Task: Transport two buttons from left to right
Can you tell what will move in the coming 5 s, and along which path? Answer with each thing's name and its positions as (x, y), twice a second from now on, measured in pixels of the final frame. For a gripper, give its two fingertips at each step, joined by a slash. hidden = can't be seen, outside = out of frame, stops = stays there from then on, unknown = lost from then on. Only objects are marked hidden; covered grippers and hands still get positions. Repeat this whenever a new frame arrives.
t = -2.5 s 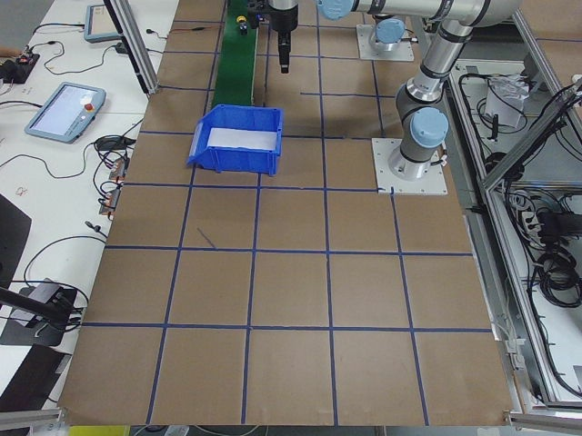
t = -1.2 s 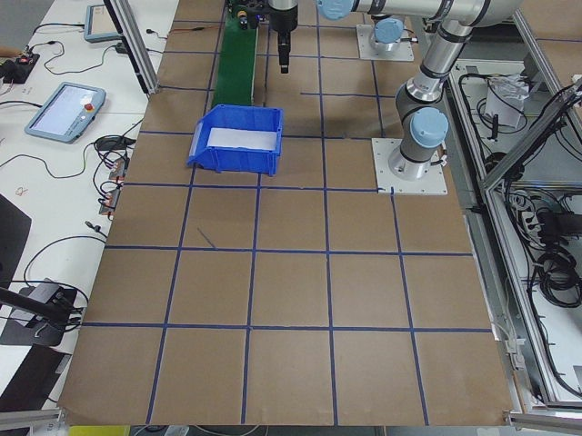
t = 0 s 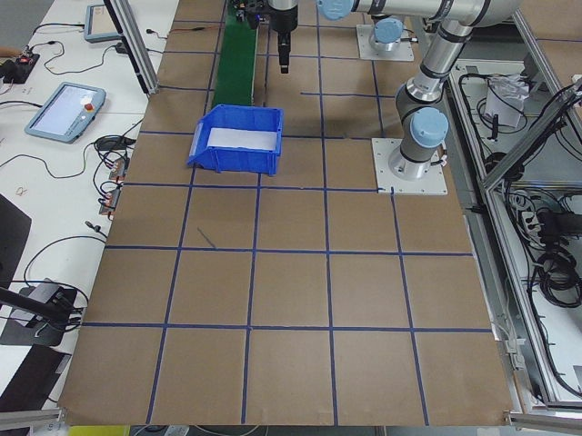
robot's right gripper: (244, 17)/(238, 15) outside outside outside outside outside outside outside outside outside outside

